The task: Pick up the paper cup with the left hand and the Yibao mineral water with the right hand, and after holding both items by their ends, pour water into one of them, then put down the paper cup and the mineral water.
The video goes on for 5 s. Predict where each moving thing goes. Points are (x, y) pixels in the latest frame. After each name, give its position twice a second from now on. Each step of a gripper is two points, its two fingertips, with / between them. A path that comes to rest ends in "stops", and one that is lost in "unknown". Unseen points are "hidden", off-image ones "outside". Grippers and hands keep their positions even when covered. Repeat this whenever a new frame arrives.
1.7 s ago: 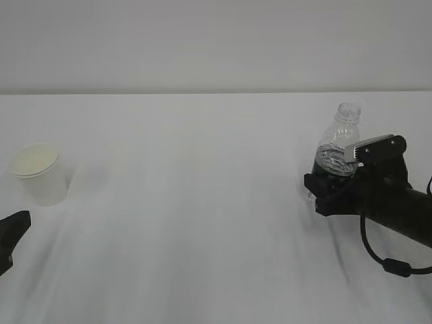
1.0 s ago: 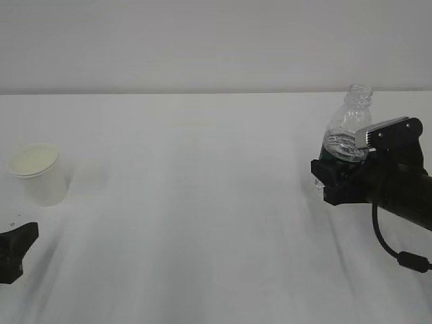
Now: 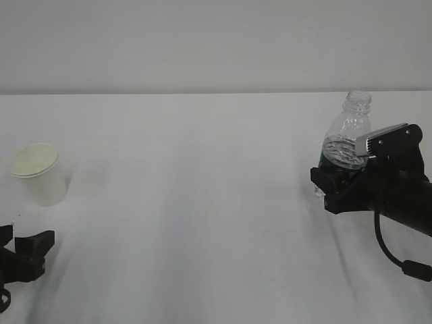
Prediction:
white paper cup: (39, 175) (39, 175) (39, 175) (39, 175) (39, 175) (40, 174) (41, 173) (42, 172) (42, 172) (44, 171) (46, 169)
robot's left gripper: (19, 230)/(53, 234) (21, 211)/(54, 213) (24, 207)/(56, 208) (27, 200)/(59, 201) (26, 196)/(58, 196) (20, 194)/(51, 196) (22, 191)/(53, 194) (29, 182)/(58, 185) (34, 188)/(64, 191) (40, 187)/(71, 191) (41, 185)/(72, 188)

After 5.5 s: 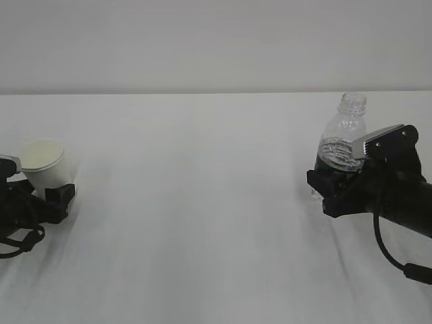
white paper cup: (46, 169) (46, 169) (46, 169) (45, 169) (49, 169) (54, 168) (59, 168) (69, 157) (77, 148) (87, 146) (100, 155)
clear water bottle with green label: (340, 149) (340, 149) (340, 149) (338, 150) (338, 150) (338, 150) (338, 150) (340, 143) (344, 131) (348, 122) (348, 120)
robot's left gripper: (41, 183)/(75, 187) (40, 180)/(74, 183) (40, 176)/(74, 180) (40, 174)/(72, 176) (40, 168)/(71, 171) (43, 168)/(68, 171) (64, 169)/(86, 174) (76, 155)/(97, 162) (89, 150)/(108, 158) (103, 142)/(119, 154) (112, 153)/(124, 168)
robot's right gripper: (311, 177)/(332, 167) (311, 177)/(332, 168) (311, 177)/(332, 168) (311, 178)/(331, 168) (310, 178)/(331, 168) (310, 178)/(331, 168) (310, 178)/(331, 168) (312, 170)/(333, 159) (314, 158)/(336, 146) (314, 152)/(336, 140) (314, 149)/(336, 136)

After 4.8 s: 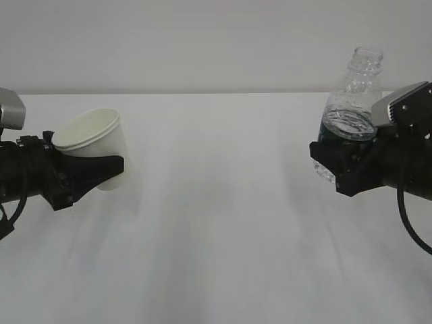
white paper cup: (94, 148) (109, 165) (132, 180) (152, 188) (172, 183) (186, 193) (189, 193) (195, 188) (207, 186) (216, 188) (217, 188)
clear water bottle with green label: (349, 118) (346, 122) (341, 132) (336, 140) (336, 134) (330, 129) (326, 125) (328, 122) (321, 125) (308, 116) (303, 86)
robot's left gripper: (110, 148)/(123, 162) (128, 166)/(138, 183) (151, 182)/(160, 202) (169, 188)/(176, 211) (184, 180)/(191, 206) (199, 193)/(205, 222) (200, 192)/(207, 221) (201, 189)/(208, 217) (218, 180)/(226, 209) (226, 187)/(234, 218) (226, 187)/(234, 218)
robot's right gripper: (314, 149)/(336, 136) (311, 156)/(332, 142) (307, 165)/(327, 150) (304, 175)/(322, 158) (307, 168)/(324, 150) (304, 171)/(318, 151) (306, 170)/(317, 147) (311, 163)/(321, 137) (313, 167)/(322, 141) (295, 168)/(302, 139) (285, 129)/(294, 99)

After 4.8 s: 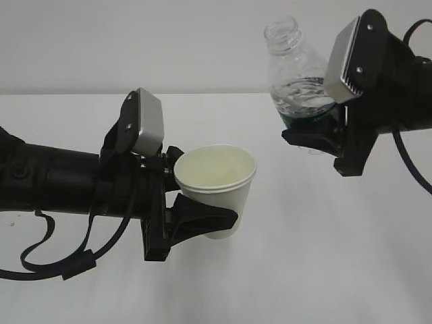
white paper cup: (216, 188) (218, 187) (220, 189) (221, 195) (233, 208) (234, 208) (234, 208) (234, 206) stops
clear water bottle with green label: (303, 90) (302, 78) (302, 79) (302, 84) (304, 88) (300, 93) (300, 97) (302, 102) (302, 106) (302, 111) (302, 113)
robot's left gripper: (226, 188)/(234, 218) (230, 187)/(238, 217) (233, 189)/(240, 221) (234, 195)/(240, 228) (246, 207)/(251, 243) (247, 207)/(251, 243) (247, 207)/(252, 243) (248, 205)/(253, 241) stops
robot's right gripper: (286, 134)/(295, 104) (288, 125)/(298, 95) (290, 125)/(298, 94) (294, 124)/(299, 91) (295, 125)/(298, 90) (289, 128)/(289, 92) (291, 126)/(289, 91) (293, 126)/(288, 90) stops

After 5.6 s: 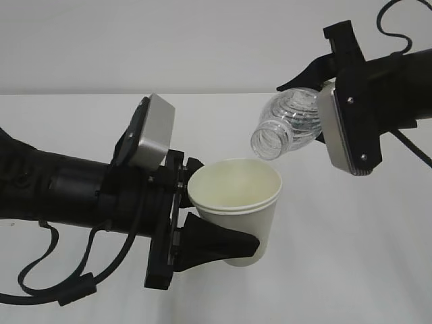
white paper cup: (236, 209) (238, 212) (238, 218) (238, 219) (238, 219) (238, 219) (241, 223) (249, 233) (251, 236) (251, 235) (252, 231)
clear water bottle with green label: (300, 115) (295, 117) (294, 119) (293, 121) (292, 118) (291, 114) (286, 112) (278, 115) stops
robot's left gripper: (251, 208)/(255, 245) (252, 211)/(256, 249) (252, 217)/(254, 256) (252, 218)/(254, 256) (252, 218)/(254, 256) (252, 218)/(254, 256) (253, 218)/(255, 256) (266, 234)/(267, 276) (266, 234)/(267, 277) (266, 234)/(267, 277) (266, 229)/(269, 270)
robot's right gripper: (291, 127)/(281, 93) (288, 127)/(278, 93) (289, 126)/(277, 93) (288, 127)/(276, 94) (288, 126)/(275, 93) (285, 118)/(272, 85) (282, 115)/(269, 82) (269, 118)/(255, 85) stops

